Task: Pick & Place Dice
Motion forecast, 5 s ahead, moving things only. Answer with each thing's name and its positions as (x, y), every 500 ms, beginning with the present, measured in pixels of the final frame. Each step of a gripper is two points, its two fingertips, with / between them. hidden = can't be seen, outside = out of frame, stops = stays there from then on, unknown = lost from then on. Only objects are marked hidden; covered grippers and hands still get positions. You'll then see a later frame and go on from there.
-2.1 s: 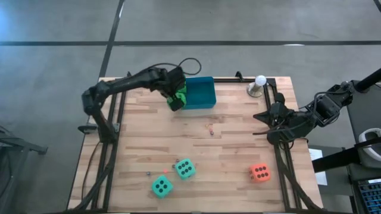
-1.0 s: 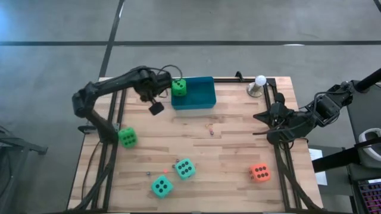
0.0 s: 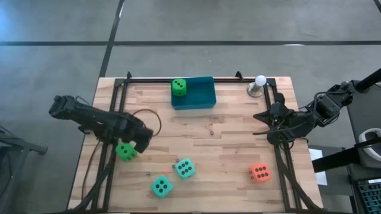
green foam die: (126, 151) (127, 152) (132, 149) (133, 147) (136, 146) (136, 146) (142, 145) (147, 144) stops
robot's left gripper: (124, 137)/(137, 146) (127, 150)/(141, 158) (139, 146)/(152, 153) (141, 142)/(153, 150) (129, 140)/(143, 148) (129, 139)/(140, 150) (137, 139)/(149, 149) (142, 138)/(152, 148) stops

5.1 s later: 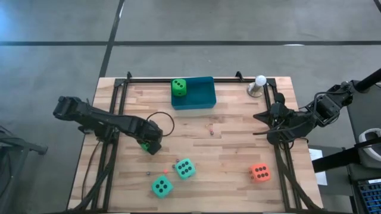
green foam die: (148, 143) (148, 143) (148, 143) (148, 143) (148, 143) (149, 142) (157, 134) (168, 116) (180, 99) stops
robot's left gripper: (143, 136)/(154, 147) (143, 137)/(154, 146) (144, 137)/(154, 146) (144, 137)/(154, 146) (144, 137)/(154, 146) (145, 136)/(156, 145) (150, 129)/(161, 136) (161, 111)/(173, 117) (170, 96)/(183, 98) (173, 94)/(186, 96) (171, 94)/(184, 95)

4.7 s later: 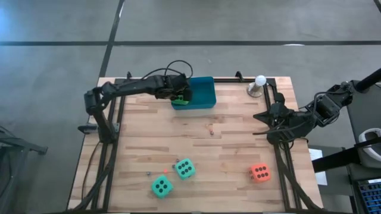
robot's right gripper: (253, 117)/(253, 117) (253, 117)/(253, 117) (253, 117)/(253, 117) (253, 117)/(253, 117) (253, 117)/(253, 117) (253, 117)/(253, 117) (253, 117)/(253, 117) (253, 117)/(253, 116) (251, 113)/(251, 113) (246, 110)/(246, 110) (232, 110)/(232, 109)

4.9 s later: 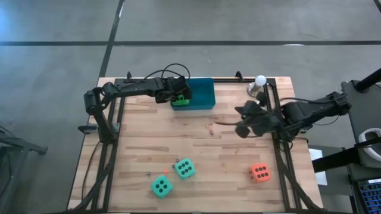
green foam die: (180, 97) (179, 98) (180, 98) (180, 102) (180, 103) stops
robot's left gripper: (172, 97)/(186, 95) (171, 98)/(185, 96) (171, 98)/(185, 96) (172, 101)/(186, 99) (172, 103)/(186, 100) (172, 104)/(186, 101) (171, 105)/(185, 103) stops
robot's right gripper: (235, 108)/(235, 108) (220, 109)/(220, 109) (207, 107)/(207, 107) (192, 109)/(192, 109) (186, 108)/(186, 108) (187, 110)/(187, 110) (188, 107)/(188, 107) (185, 109)/(185, 109) stops

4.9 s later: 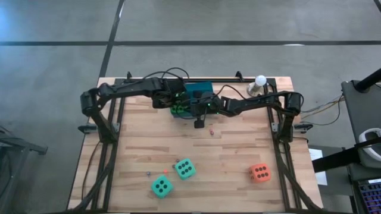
robot's left gripper: (170, 106)/(184, 105) (169, 109)/(184, 108) (167, 108)/(182, 108) (158, 104)/(173, 104) (156, 101)/(171, 104) (158, 106)/(172, 112) (160, 109)/(174, 116) (162, 115)/(176, 121) (163, 125)/(176, 134) (164, 124)/(176, 134) (166, 125)/(179, 134)
robot's right gripper: (184, 110)/(184, 110) (185, 107)/(185, 107) (185, 106)/(185, 106) (196, 104)/(196, 104) (215, 106)/(215, 106) (229, 113)/(229, 113) (232, 113)/(232, 113) (237, 119)/(237, 119) (248, 143)/(248, 143) (256, 154)/(256, 154) (258, 156)/(258, 156)

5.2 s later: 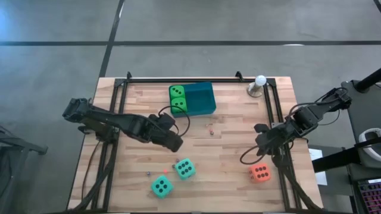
robot's right gripper: (258, 156)/(258, 156) (258, 156)/(257, 155) (259, 159)/(256, 152) (260, 159)/(256, 152) (260, 159)/(256, 152) (261, 158)/(256, 151) (271, 170)/(266, 163) (272, 178)/(268, 170) (269, 180)/(262, 168) (269, 183)/(261, 166) (268, 184)/(259, 166)

